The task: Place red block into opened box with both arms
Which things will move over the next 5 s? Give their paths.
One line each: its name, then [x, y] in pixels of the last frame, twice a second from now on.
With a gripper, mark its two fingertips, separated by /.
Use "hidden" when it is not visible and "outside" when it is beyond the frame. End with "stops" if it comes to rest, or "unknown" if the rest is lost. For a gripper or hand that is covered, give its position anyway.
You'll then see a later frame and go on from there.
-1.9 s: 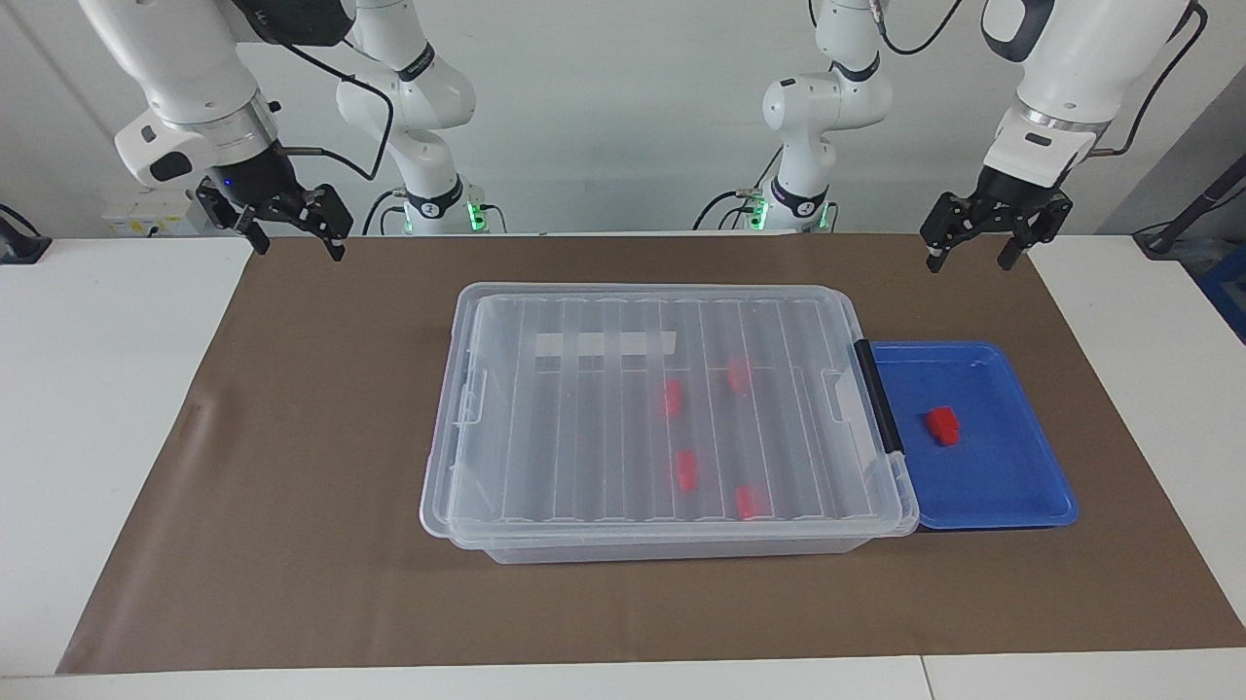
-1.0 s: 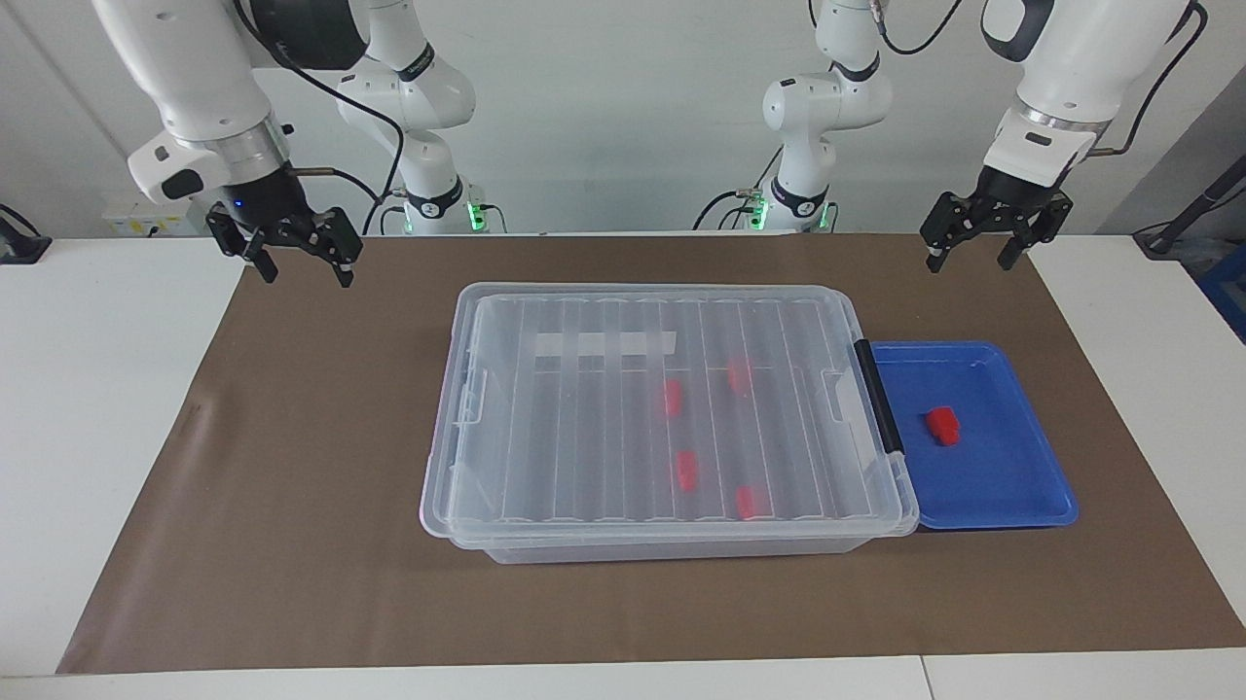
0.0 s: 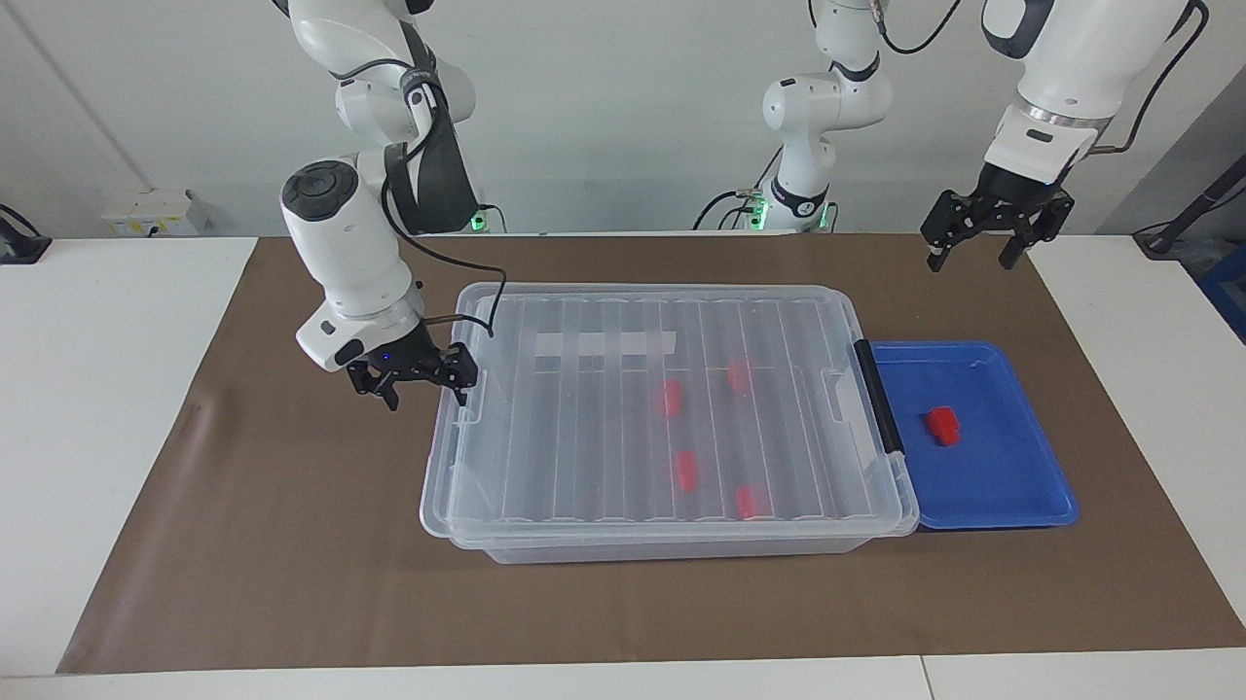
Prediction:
clear plastic box lid: [660, 404] [635, 405] [601, 406] [569, 406] [541, 404] [524, 404] [513, 404] [502, 404] stops
robot's left gripper: [939, 265]/[1006, 263] [938, 265]/[1005, 263] [936, 265]/[1003, 263] [938, 265]/[1005, 263] [940, 267]/[1007, 264] [942, 270]/[1008, 268] [949, 303]/[1013, 299] [964, 348]/[1026, 344] [949, 387]/[1006, 383] [938, 408]/[990, 402] [921, 428]/[970, 423]
robot's right gripper: [396, 405]/[459, 402] [365, 408]/[429, 407] [330, 407]/[395, 410] [298, 402]/[362, 408] [277, 396]/[342, 405] [256, 392]/[321, 403] [242, 389]/[308, 401] [233, 386]/[299, 399] [222, 377]/[290, 391] [232, 334]/[300, 346] [227, 255]/[294, 270]

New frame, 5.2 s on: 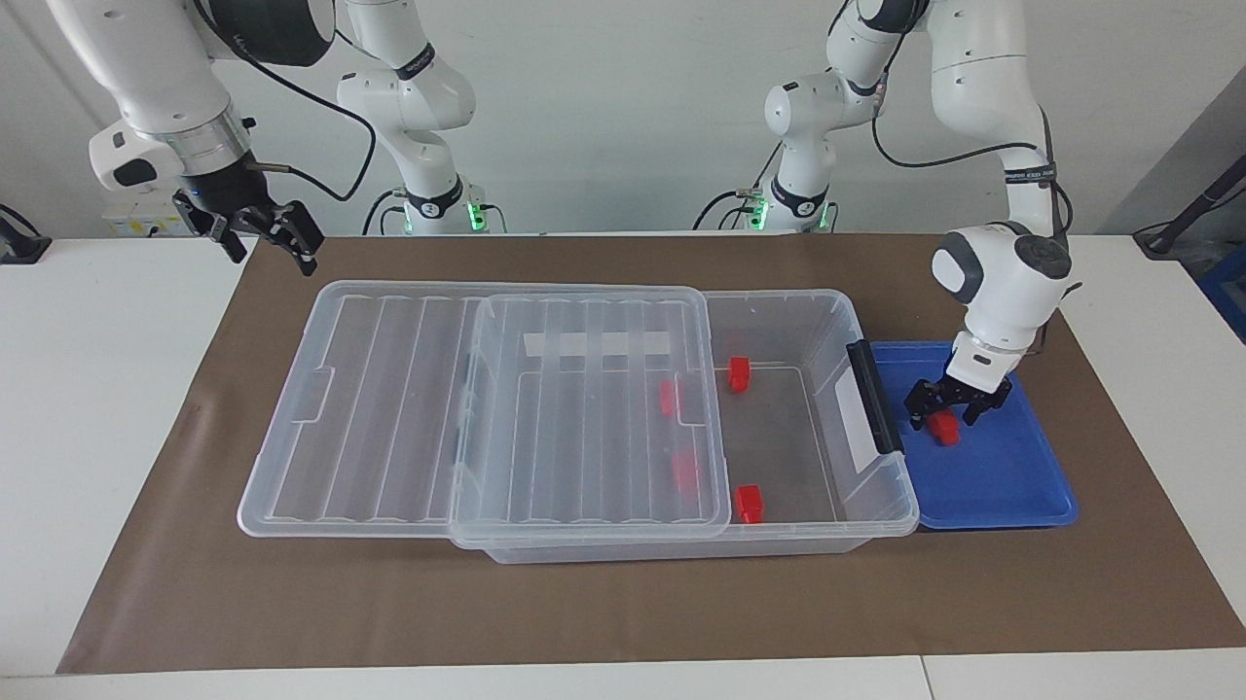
red block: [942, 424] [942, 426] [962, 420] [960, 394] [899, 390] [838, 406] [800, 429] [785, 448] stops
robot's left gripper: [920, 429]/[969, 424] [935, 432]/[953, 431] [959, 422]/[979, 421] [968, 386]/[989, 383] [889, 391]/[906, 383] [824, 409]/[842, 402] [784, 438]/[803, 432] [775, 457]/[793, 451] [772, 458]/[791, 452] [758, 455]/[803, 437] [775, 426]/[821, 404]

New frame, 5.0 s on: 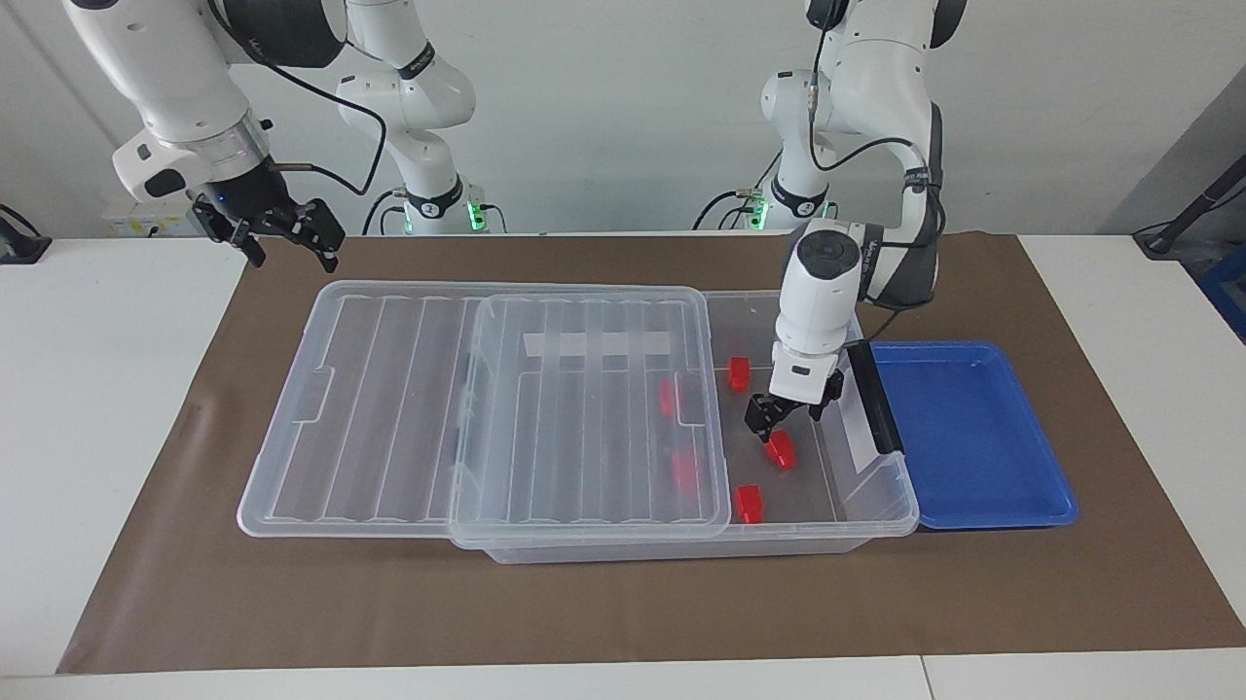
robot's left gripper: [775, 425]/[822, 402] [790, 406]/[835, 380] [883, 346]/[942, 325] [954, 321]/[1018, 308] [942, 319]/[1008, 310] [942, 319]/[1008, 310] [944, 316]/[1010, 308] [946, 313]/[1011, 304] [961, 311]/[1026, 301] stops
robot's right gripper: [263, 261]/[330, 267] [263, 261]/[330, 267] [263, 261]/[330, 267] [263, 261]/[330, 267] [262, 261]/[330, 267] [262, 261]/[330, 267] [262, 261]/[330, 267] [262, 270]/[325, 272] [229, 334]/[238, 334] [245, 418]/[246, 417] [278, 424]/[279, 424]

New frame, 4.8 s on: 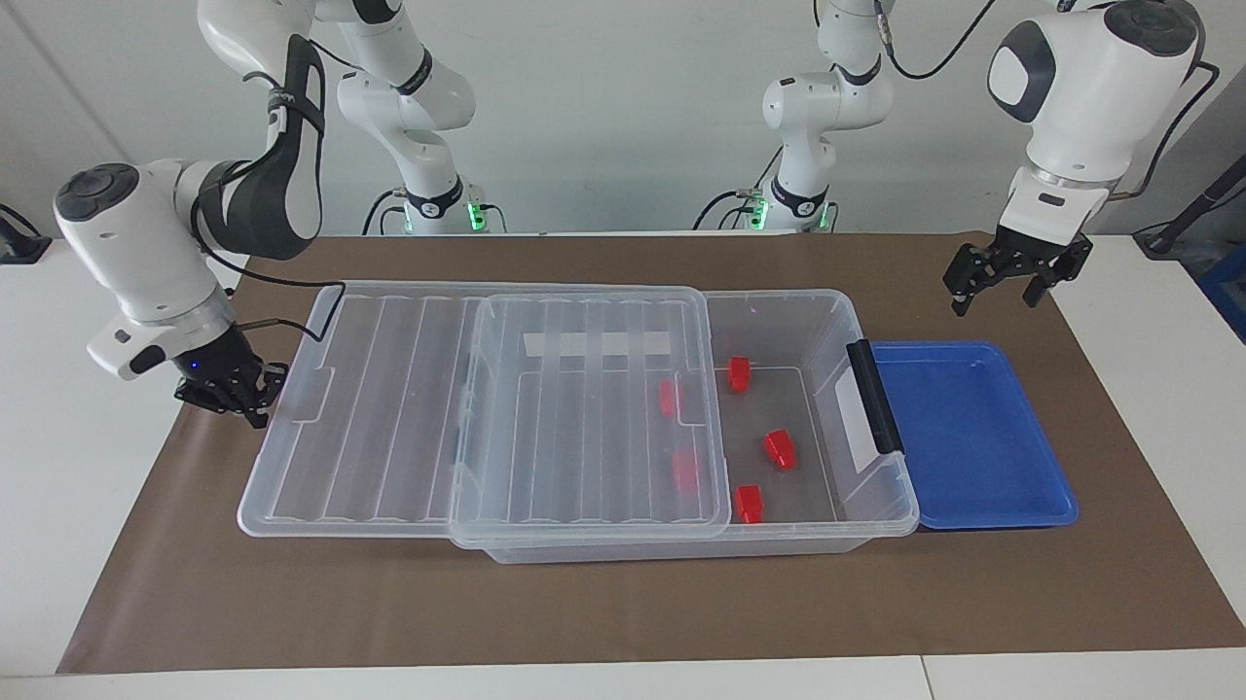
clear plastic box lid: [496, 404] [535, 404] [588, 404] [627, 404] [648, 404] [659, 404] stops
robot's left gripper: [962, 310]/[1028, 302] [966, 310]/[1032, 301] [967, 310]/[1033, 301] [966, 310]/[1032, 301] [963, 310]/[1029, 301] [962, 310]/[1028, 301] [960, 310]/[1027, 302] [942, 308]/[1007, 303] [918, 305]/[983, 302] [915, 299]/[981, 296] [918, 285]/[984, 283]
robot's right gripper: [268, 423]/[269, 423] [309, 426]/[310, 425] [370, 423]/[370, 423] [419, 417]/[420, 417] [433, 411]/[434, 411] [425, 409]/[441, 406] [307, 357]/[378, 353] [269, 258]/[341, 257] [265, 257]/[336, 257] stops

